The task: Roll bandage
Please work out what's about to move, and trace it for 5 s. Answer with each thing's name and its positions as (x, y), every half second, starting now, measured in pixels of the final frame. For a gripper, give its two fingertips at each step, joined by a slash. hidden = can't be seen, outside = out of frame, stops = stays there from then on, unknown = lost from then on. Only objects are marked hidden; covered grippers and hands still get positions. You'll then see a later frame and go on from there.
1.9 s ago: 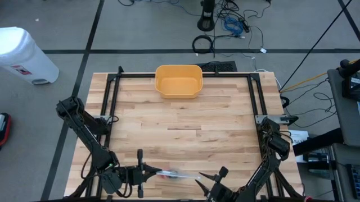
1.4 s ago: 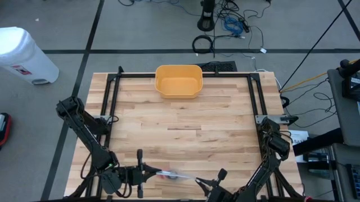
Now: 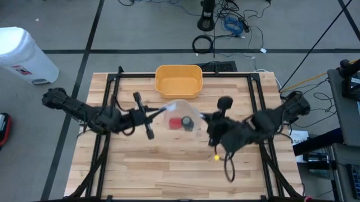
clear zip bag: (182, 118) (183, 89) (181, 75) (184, 78) (182, 81) (180, 82) (179, 82) (180, 81) (179, 80) (179, 79) (177, 77)
red bandage roll: (175, 123) (179, 97) (175, 81) (179, 85) (175, 89) (172, 90) stops
dark green bandage roll: (187, 123) (190, 98) (185, 82) (188, 85) (184, 89) (181, 90) stops
robot's left gripper: (167, 109)/(167, 109) (168, 78)/(168, 78) (165, 63)/(165, 63) (170, 68)/(170, 68) (168, 72)/(168, 72) (165, 74)/(166, 75) (163, 71)/(166, 75) (162, 68)/(165, 72) (171, 77)/(173, 81) (170, 73)/(172, 77) (169, 74)/(171, 79)
robot's right gripper: (200, 115)/(200, 115) (201, 86)/(201, 86) (196, 66)/(196, 66) (198, 68)/(198, 68) (195, 73)/(195, 73) (193, 75)/(193, 75) (194, 73)/(196, 69) (198, 69)/(200, 65) (192, 78)/(193, 76) (190, 70)/(190, 70) (191, 74)/(191, 74)

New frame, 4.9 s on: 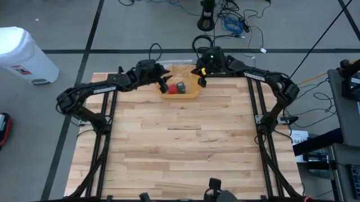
robot's left gripper: (170, 72)/(172, 77) (166, 85)/(166, 87) (162, 98)/(162, 98) (158, 105)/(158, 105) (156, 109)/(156, 109) (152, 110)/(152, 110) (150, 109)/(150, 109) (147, 109)/(147, 109) (145, 110)/(145, 110) (143, 111)/(143, 111) (143, 115)/(143, 115)
robot's right gripper: (191, 72)/(191, 72) (196, 90)/(196, 90) (200, 106)/(200, 106) (215, 107)/(215, 107) (220, 105)/(220, 105) (220, 105)/(220, 105) (221, 107)/(221, 107) (224, 107)/(224, 107) (226, 107)/(226, 107) (226, 108)/(226, 108) (225, 111)/(225, 111)

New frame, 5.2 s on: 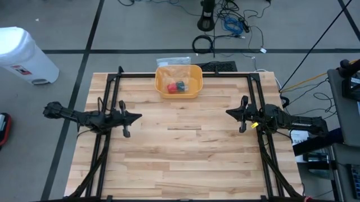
robot's right gripper: (225, 111)/(225, 111) (225, 112)/(225, 112) (225, 113)/(225, 113) (225, 112)/(225, 112) (224, 114)/(224, 114) (225, 117)/(225, 117) stops

